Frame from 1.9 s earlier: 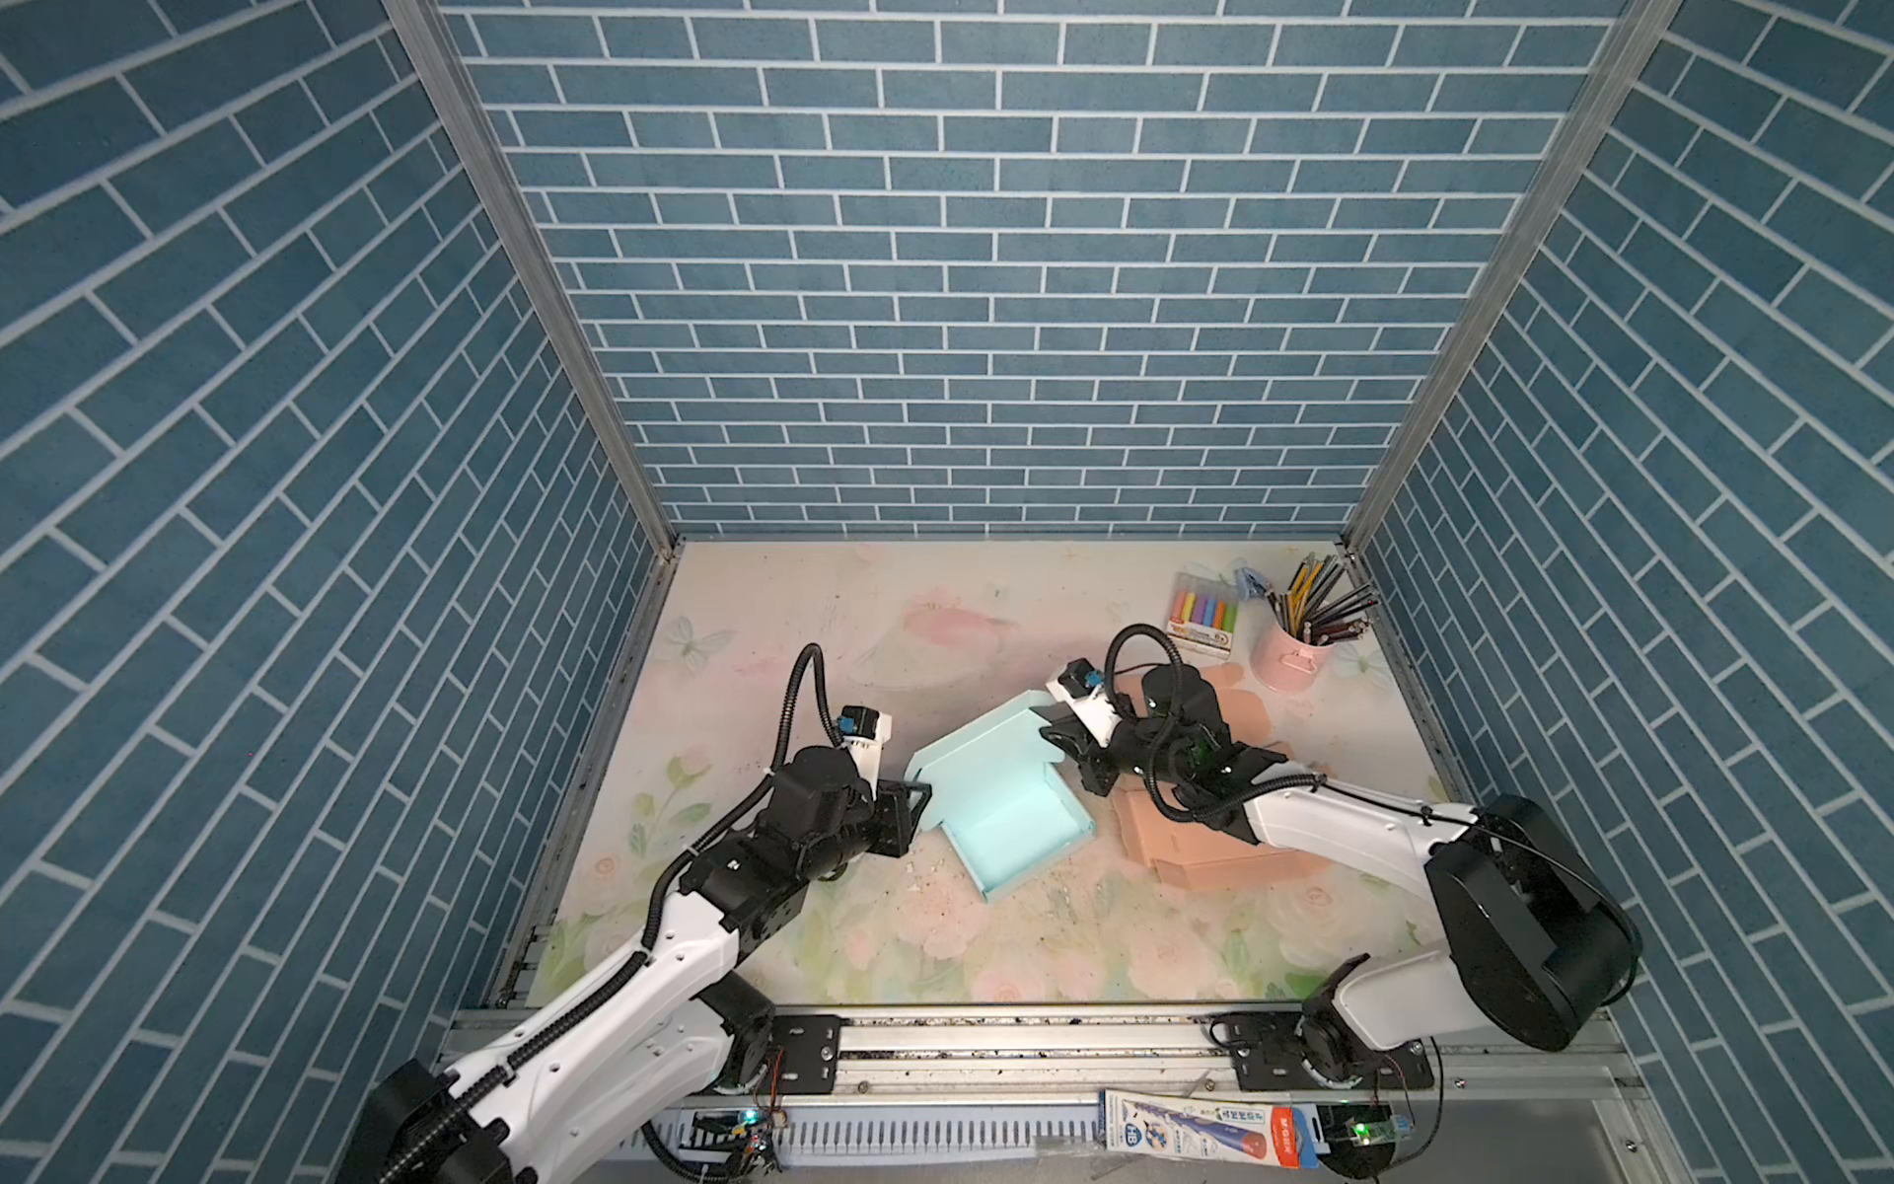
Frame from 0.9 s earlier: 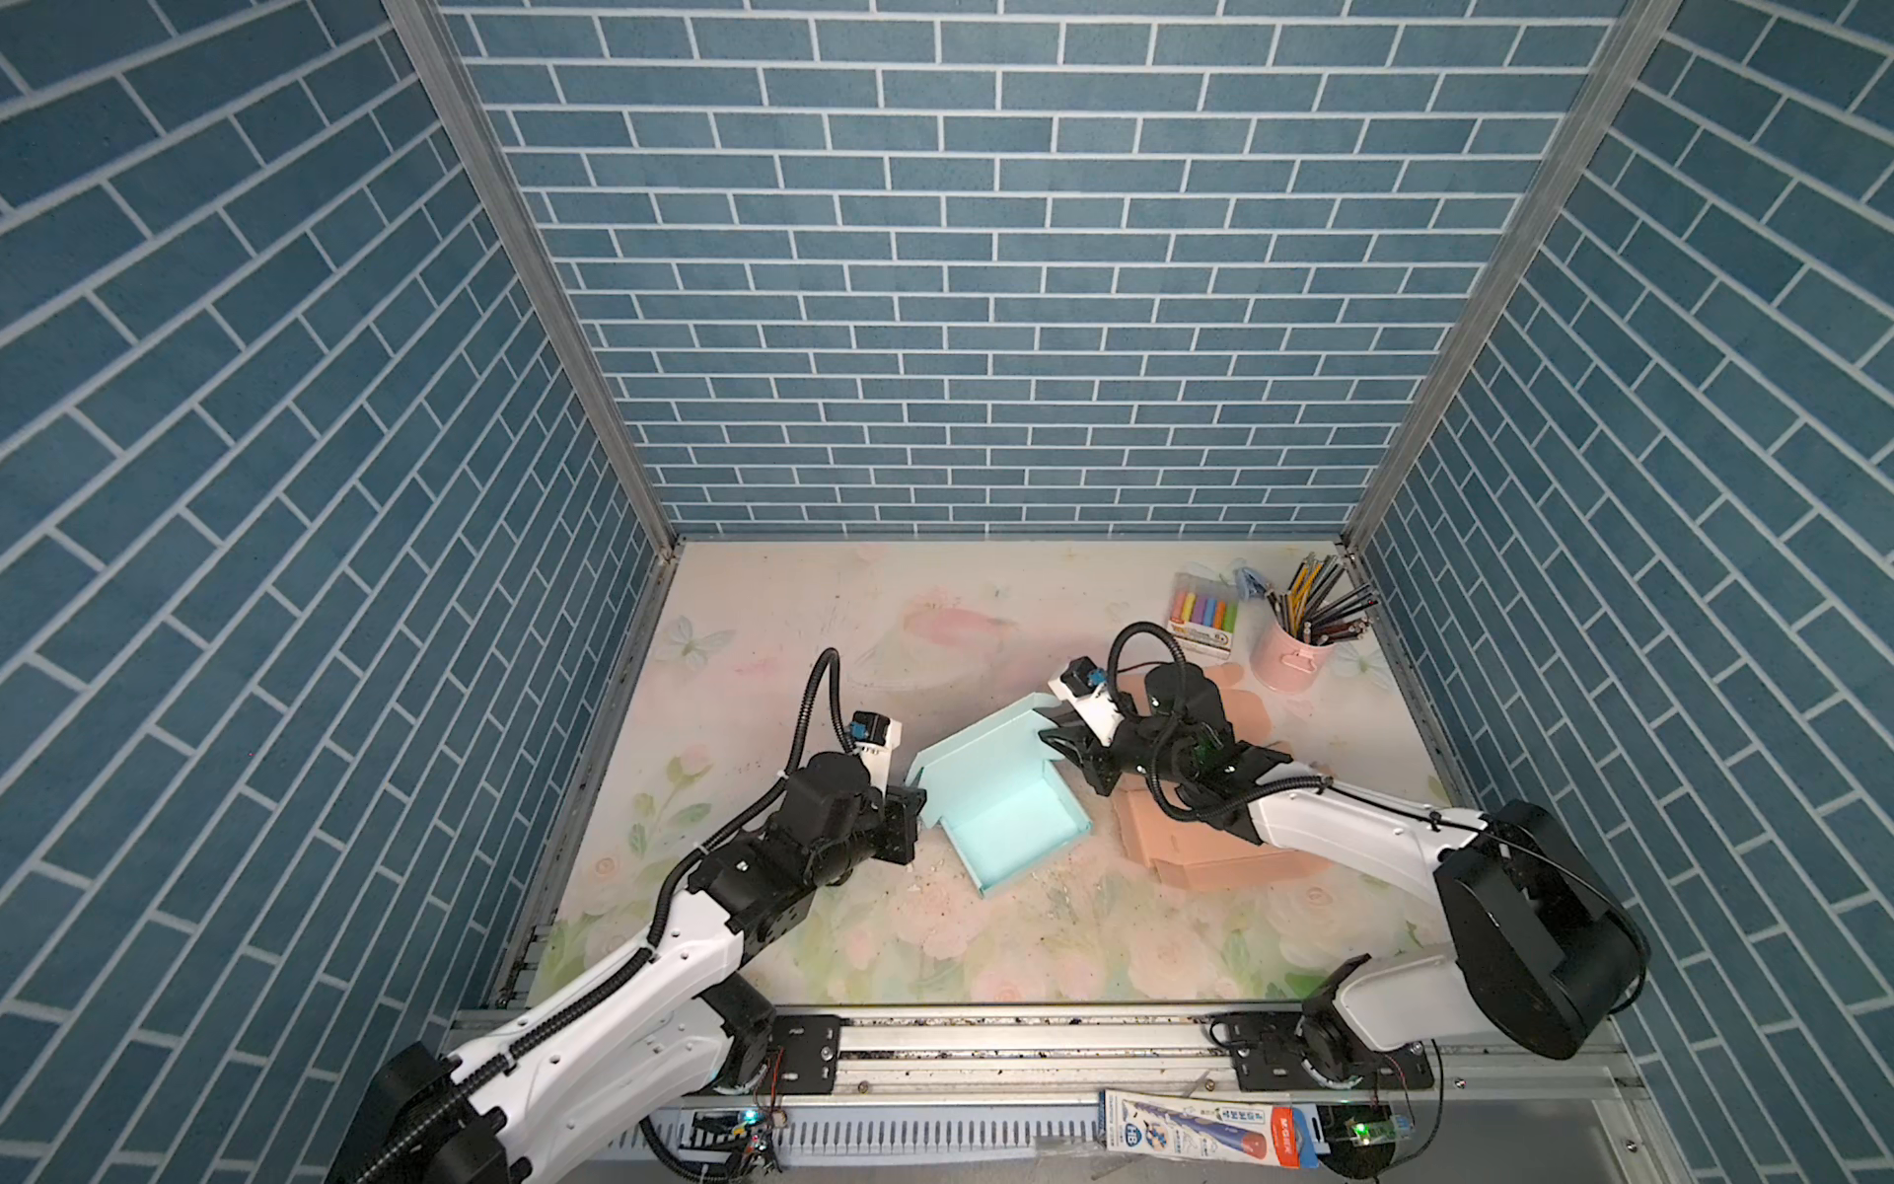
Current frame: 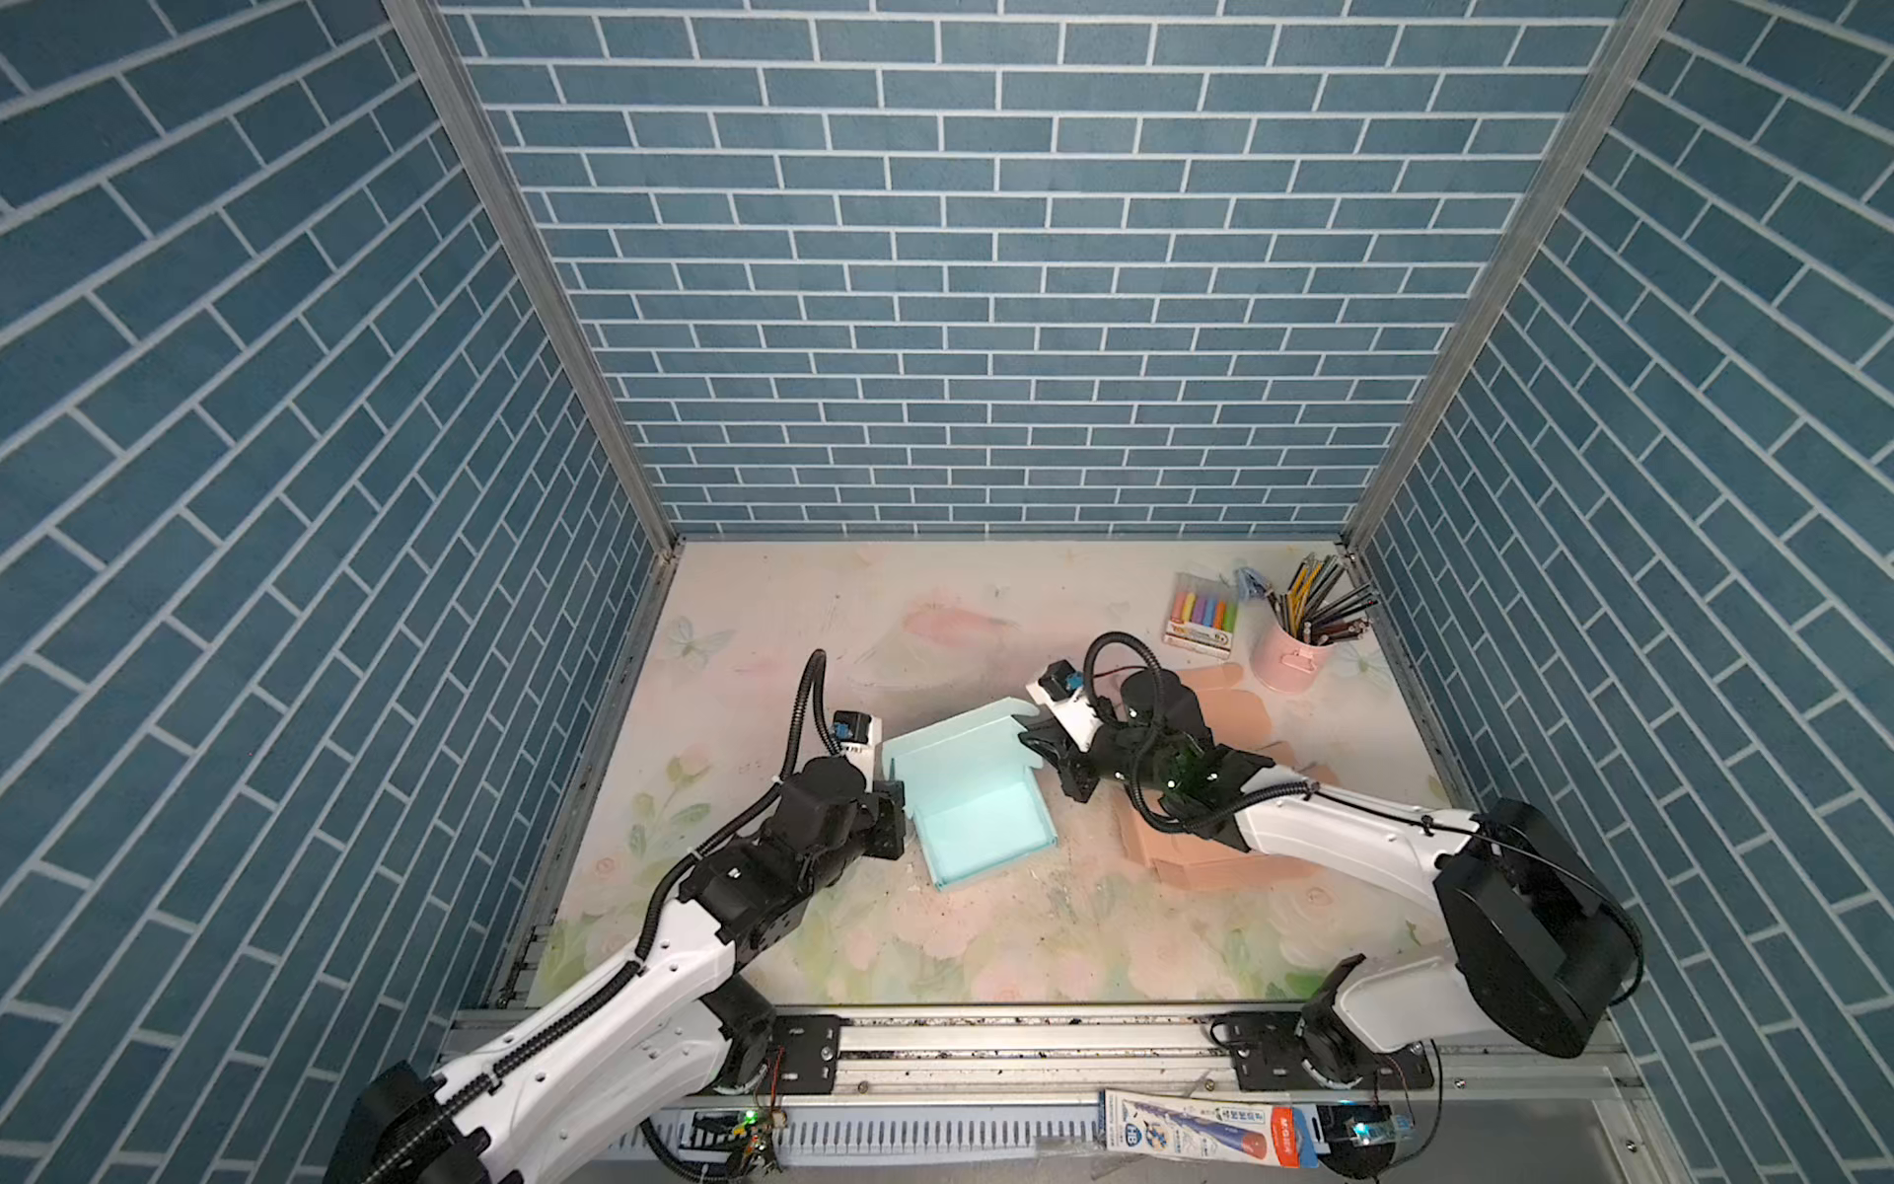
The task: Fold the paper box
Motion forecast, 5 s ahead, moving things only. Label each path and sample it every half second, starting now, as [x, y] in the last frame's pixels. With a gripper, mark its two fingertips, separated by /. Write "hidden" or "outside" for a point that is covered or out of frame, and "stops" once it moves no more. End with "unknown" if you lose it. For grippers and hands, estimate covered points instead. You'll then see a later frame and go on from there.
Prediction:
robot's left gripper: [902, 787]/[903, 787] [892, 771]/[894, 771] [890, 752]/[891, 752] [883, 770]/[884, 770] [885, 776]/[887, 776] [901, 797]/[902, 797] [905, 808]/[906, 808] [905, 811]/[906, 811] [901, 819]/[907, 820] [890, 833]/[934, 839] [872, 813]/[936, 820]
robot's right gripper: [1019, 738]/[1021, 735] [998, 737]/[1005, 729] [993, 748]/[1001, 739] [986, 757]/[994, 748] [986, 761]/[994, 752] [998, 775]/[1007, 766] [1011, 797]/[1019, 787] [1030, 811]/[1044, 795] [1054, 789]/[1071, 771] [1013, 752]/[1032, 735] [995, 752]/[1014, 736]

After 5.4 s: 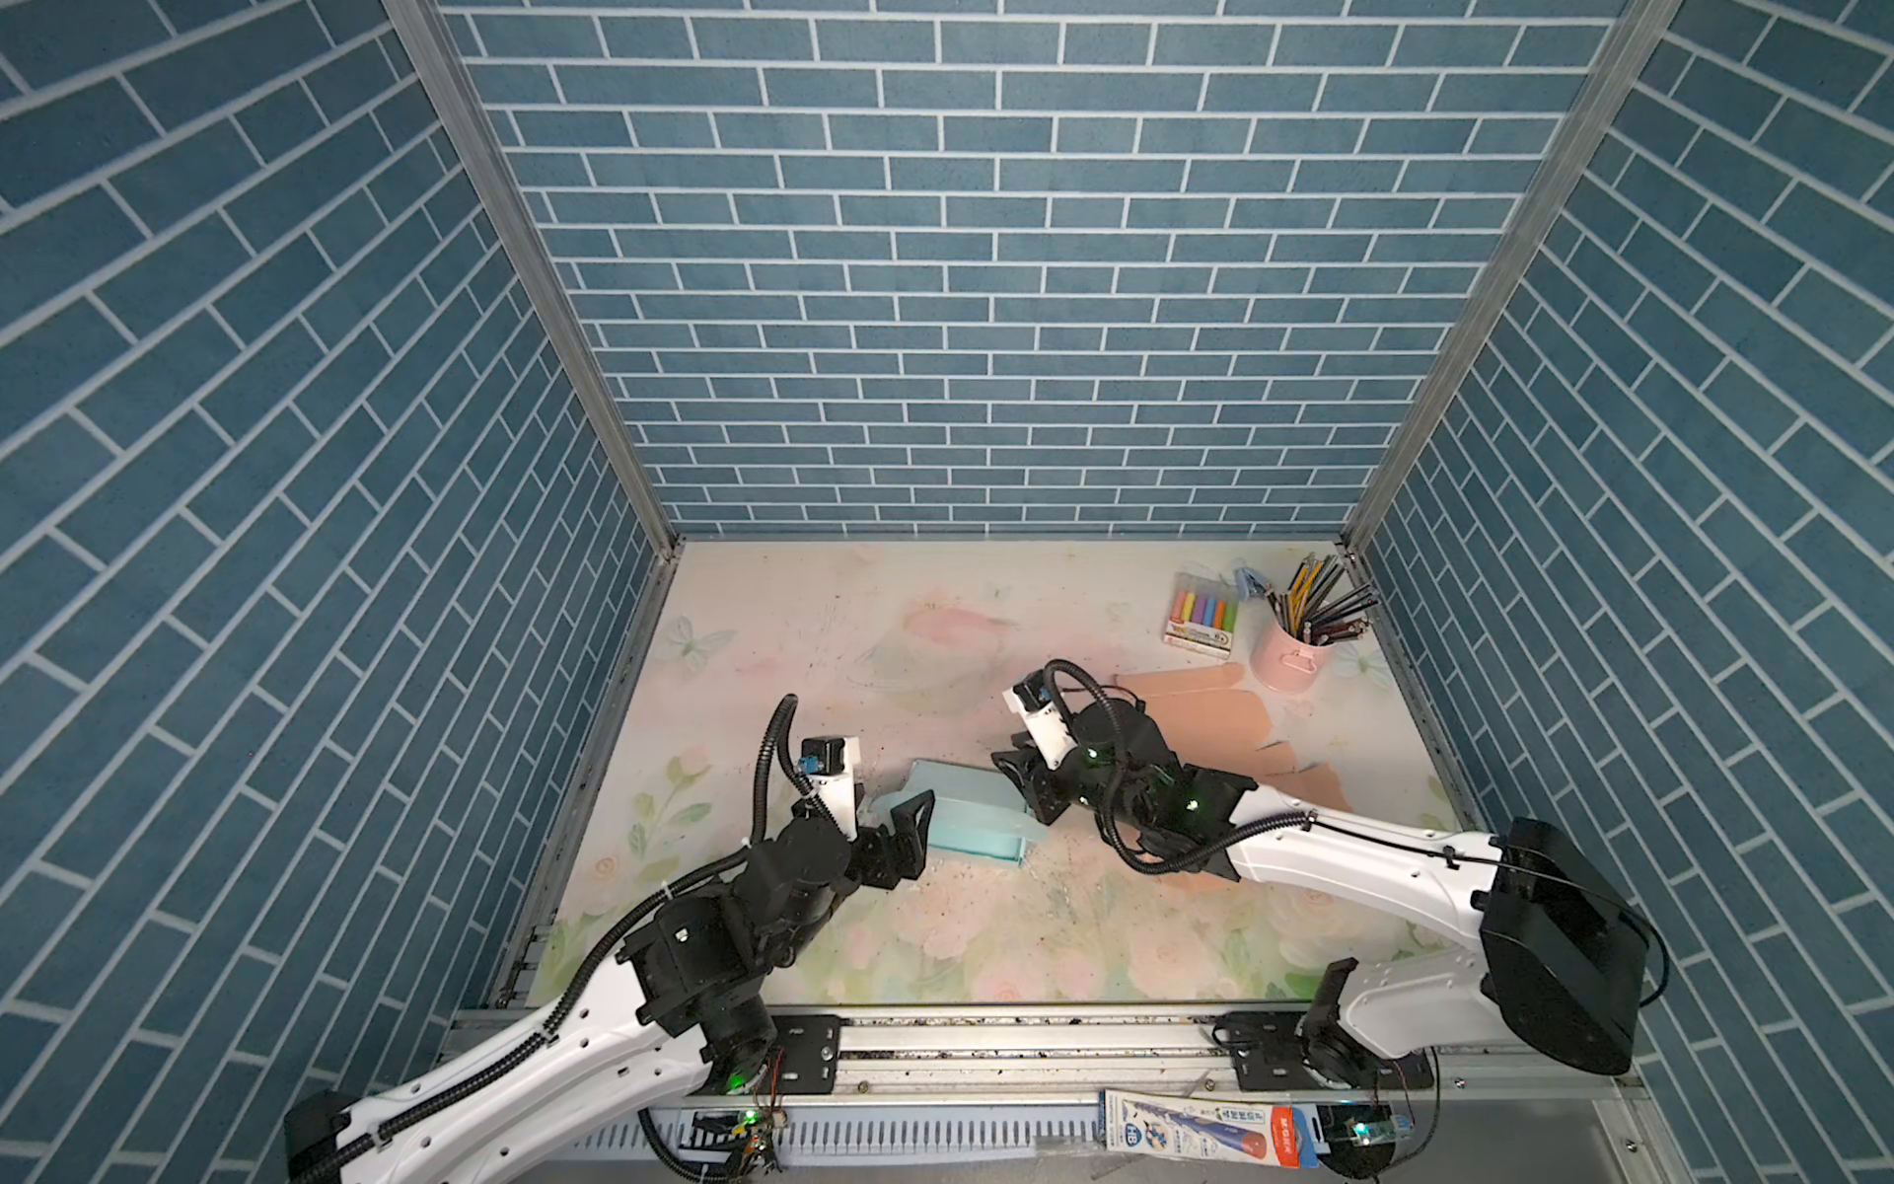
robot's left gripper: [866, 789]/[932, 797] [856, 753]/[921, 754] [866, 763]/[929, 768] [866, 780]/[928, 785] [866, 792]/[927, 797] [863, 806]/[923, 810] [862, 820]/[921, 821] [865, 831]/[922, 829] [867, 834]/[921, 832] stops
robot's right gripper: [993, 758]/[1011, 742] [992, 763]/[1010, 748] [989, 768]/[1007, 753] [982, 787]/[999, 772] [976, 799]/[992, 784] [972, 817]/[987, 802] [969, 819]/[984, 804] [972, 823]/[986, 808] [972, 824]/[986, 810] [972, 823]/[986, 810] [983, 805]/[1001, 791]

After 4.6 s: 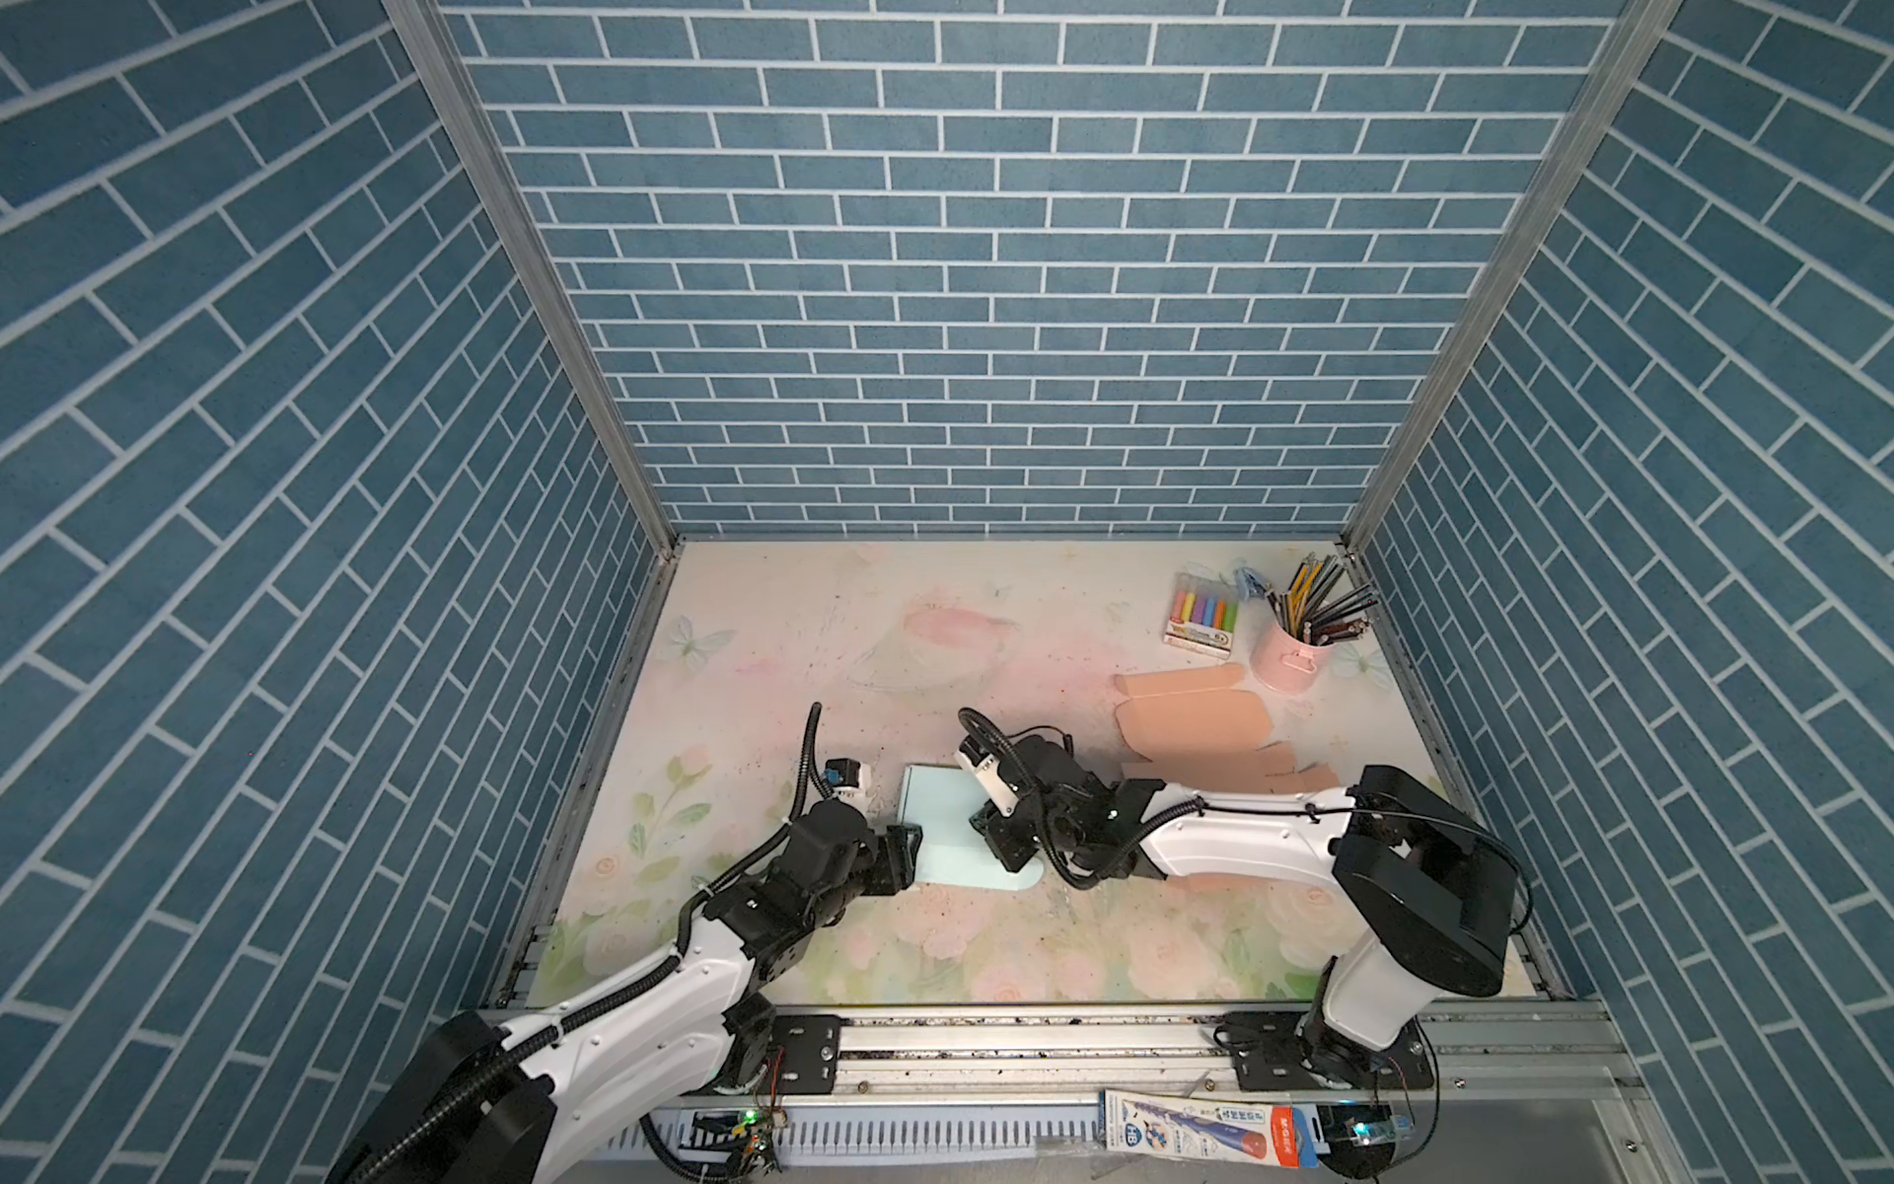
robot's left gripper: [876, 835]/[920, 834] [881, 834]/[920, 833] [889, 833]/[920, 833] [894, 834]/[921, 834] [897, 835]/[922, 835] [881, 832]/[920, 832] [889, 844]/[934, 849] [894, 854]/[940, 860] stops
robot's right gripper: [973, 823]/[987, 809] [992, 795]/[1014, 781] [1023, 813]/[1047, 804] [1010, 813]/[1032, 805] [999, 801]/[1021, 793] [1005, 799]/[1038, 788] [1006, 838]/[1048, 817] [1005, 873]/[1047, 852] [1000, 877]/[1041, 856] stops

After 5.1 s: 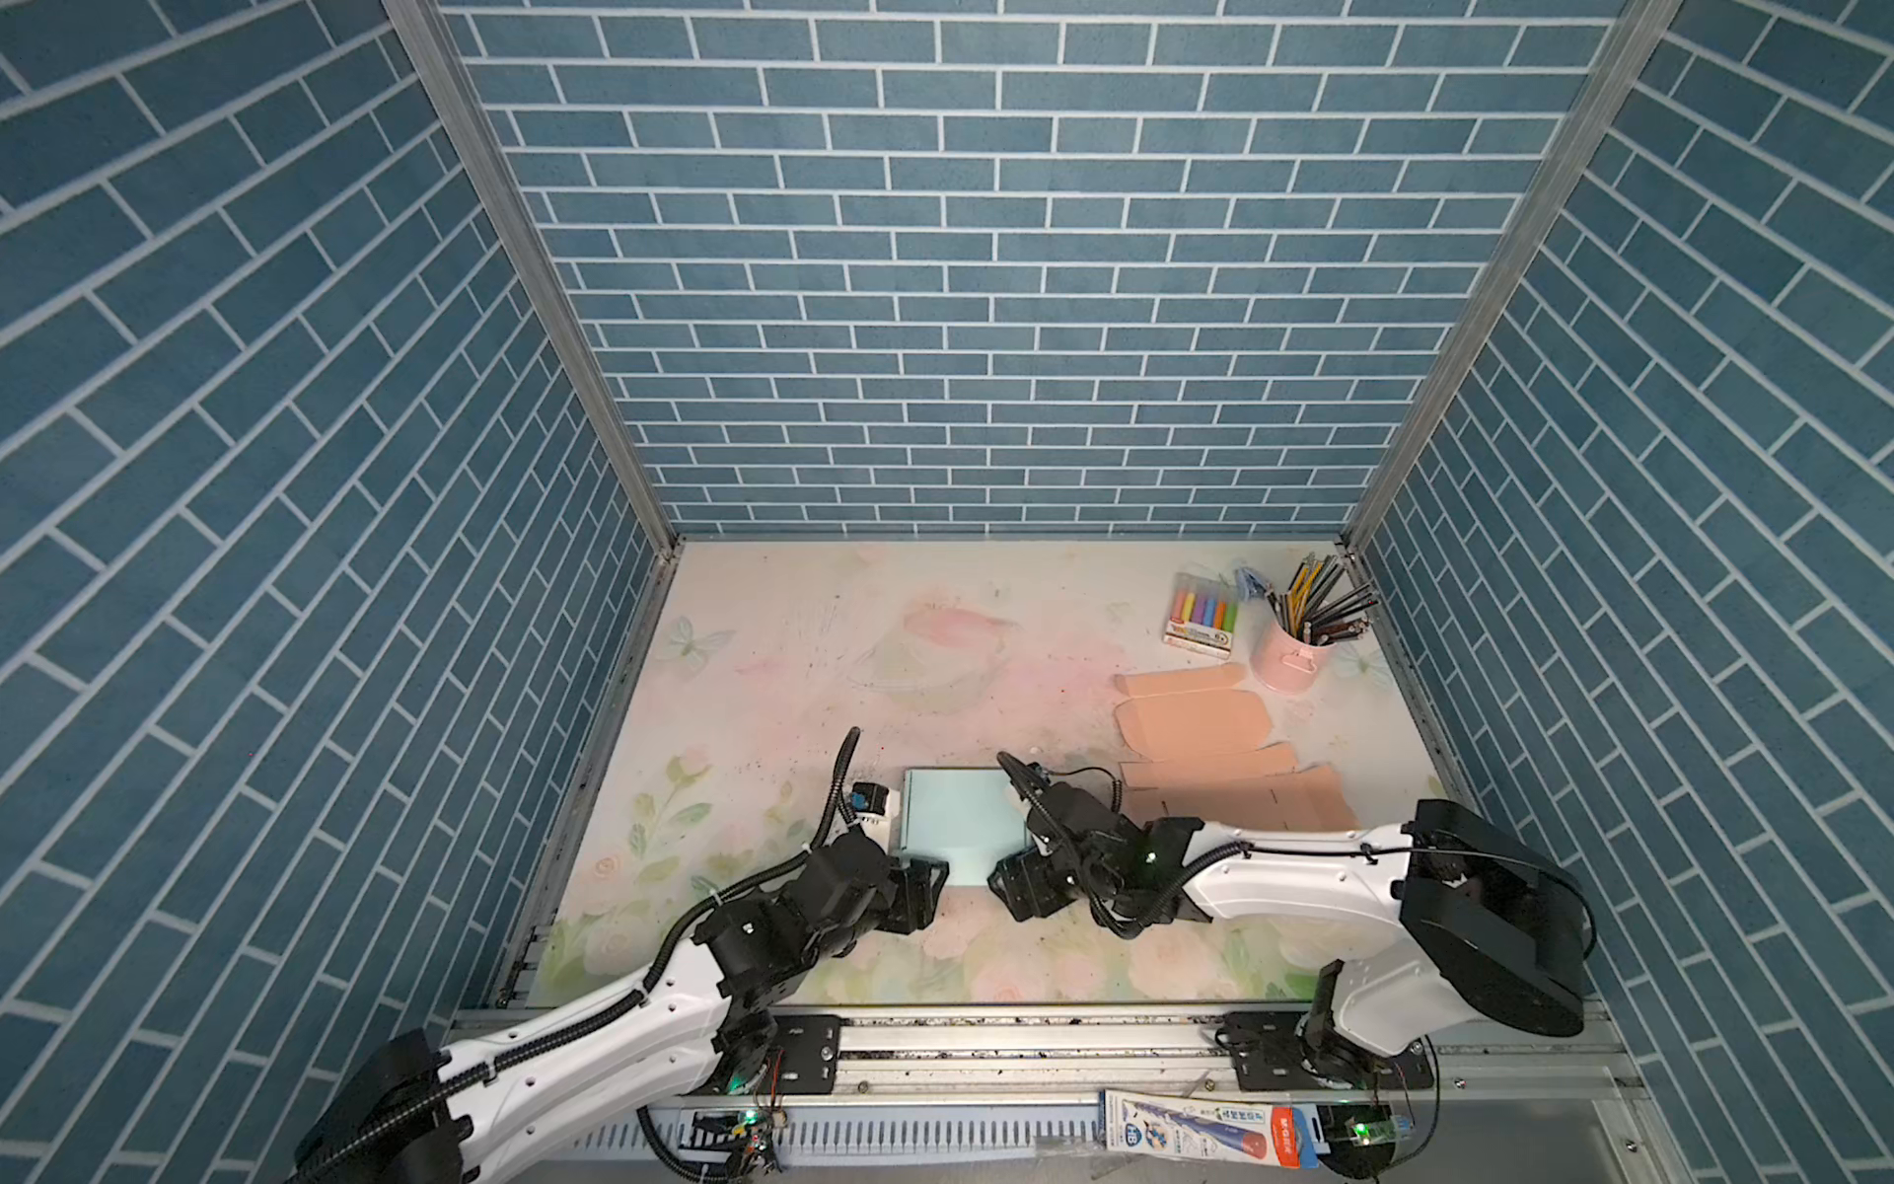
robot's right gripper: [991, 884]/[1040, 859] [991, 887]/[1041, 861] [981, 893]/[1031, 865] [980, 902]/[1031, 872] [982, 900]/[1035, 871] [992, 901]/[1047, 873] [995, 903]/[1050, 874] [978, 902]/[1030, 873] [979, 915]/[1033, 884] [982, 918]/[1037, 889] [989, 929]/[1044, 900]

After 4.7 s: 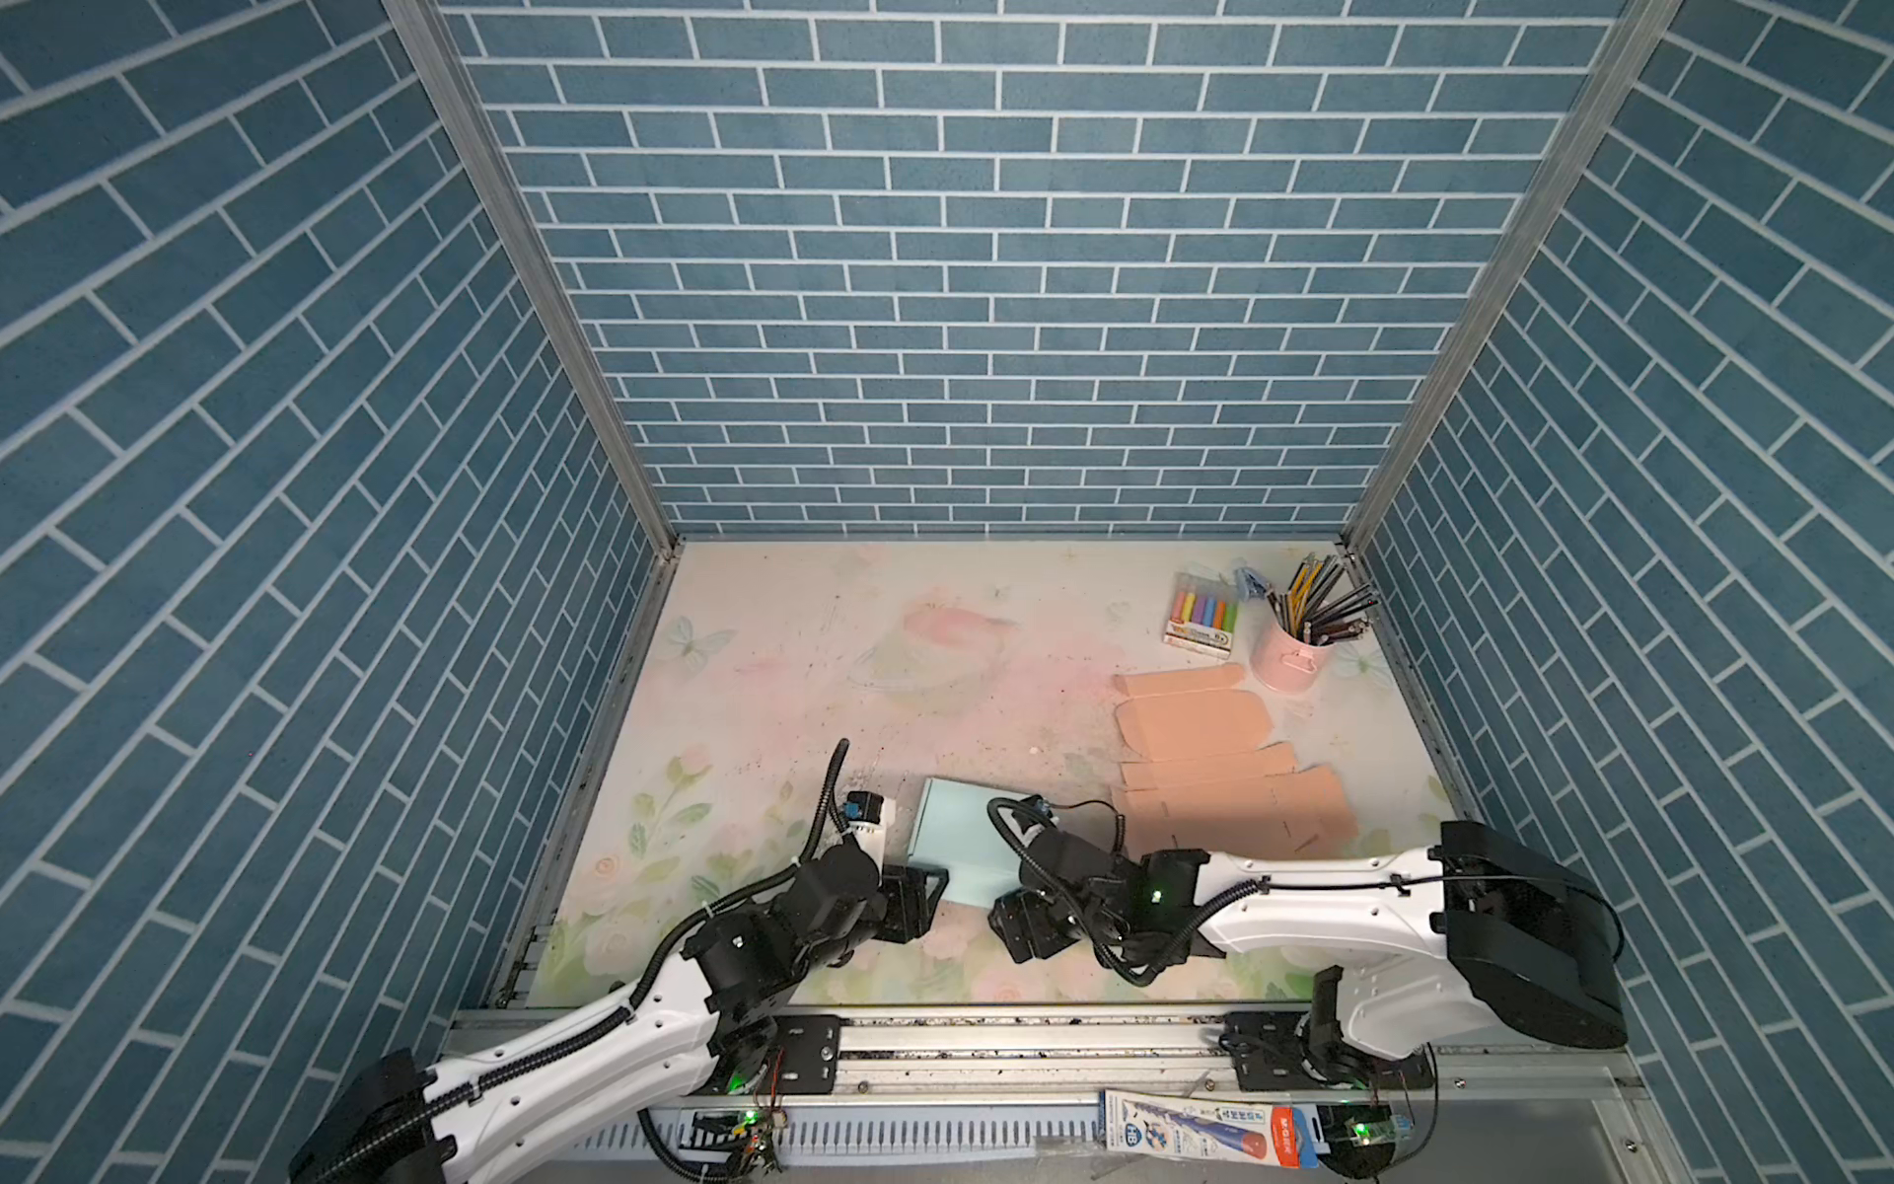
robot's left gripper: [906, 873]/[947, 877] [906, 875]/[947, 879] [906, 875]/[947, 879] [909, 877]/[949, 882] [909, 881]/[948, 886] [909, 879]/[949, 884] [888, 865]/[941, 870] [883, 826]/[935, 829] [893, 824]/[936, 827] [885, 799]/[930, 800] [877, 758]/[920, 752]
robot's right gripper: [992, 921]/[1047, 894] [984, 930]/[1038, 900] [977, 927]/[1032, 898] [982, 927]/[1034, 899] [992, 907]/[1036, 888] [998, 894]/[1037, 878] [1000, 886]/[1039, 871] [1004, 879]/[1043, 866] [1002, 874]/[1041, 860] [1020, 872]/[1056, 859] [983, 859]/[1012, 846]

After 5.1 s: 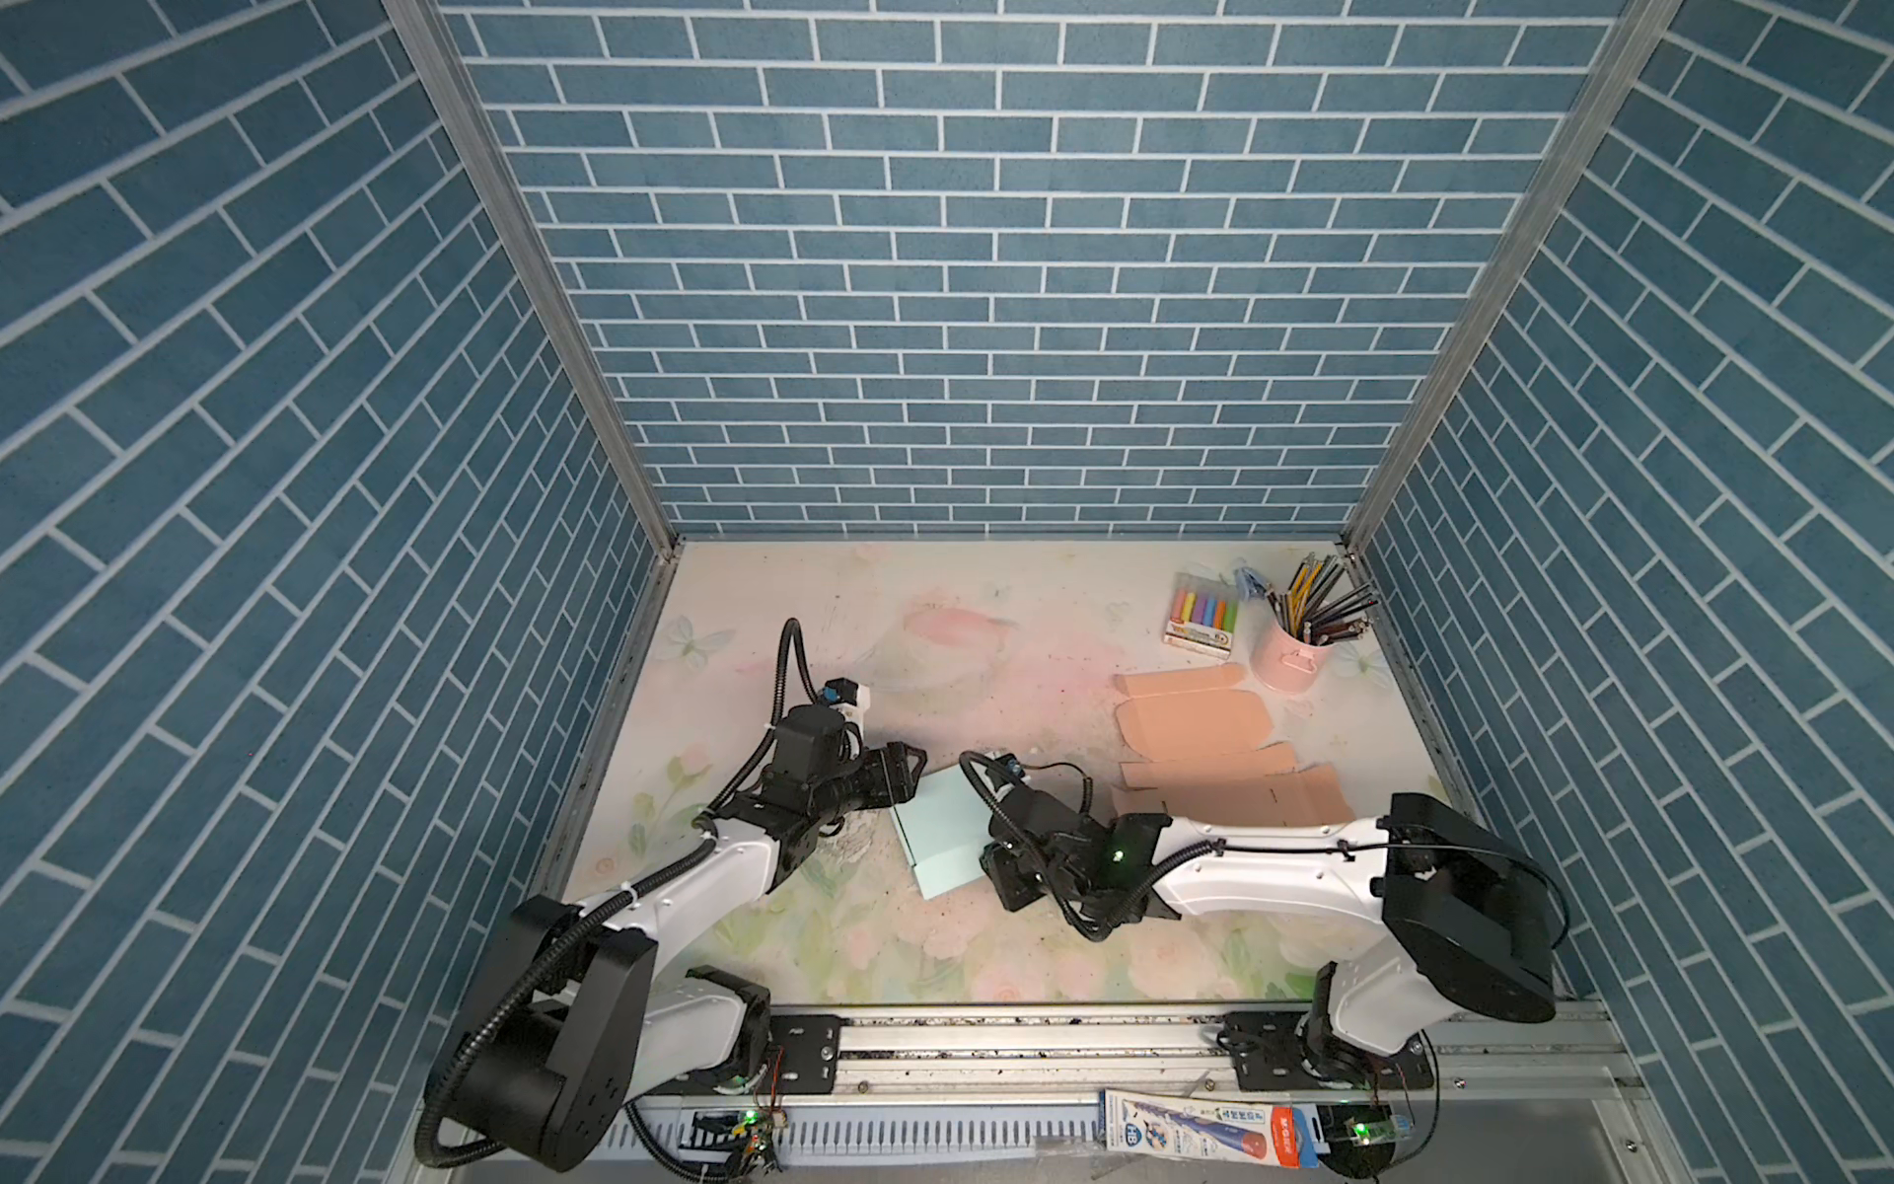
robot's left gripper: [881, 761]/[924, 756] [892, 774]/[928, 770] [900, 781]/[936, 779] [907, 777]/[942, 776] [906, 782]/[940, 782] [907, 785]/[939, 785] [900, 786]/[931, 786] [896, 818]/[928, 814] [903, 800]/[937, 795] [908, 786]/[947, 780] [914, 780]/[952, 775]
robot's right gripper: [983, 862]/[1010, 848] [983, 862]/[1009, 849] [978, 852]/[1003, 838] [975, 850]/[1000, 836] [972, 854]/[998, 838] [957, 868]/[981, 847] [947, 868]/[972, 845] [977, 863]/[1001, 848] [1028, 803]/[1031, 802] [1014, 782]/[1015, 781] [1007, 779]/[1008, 779]

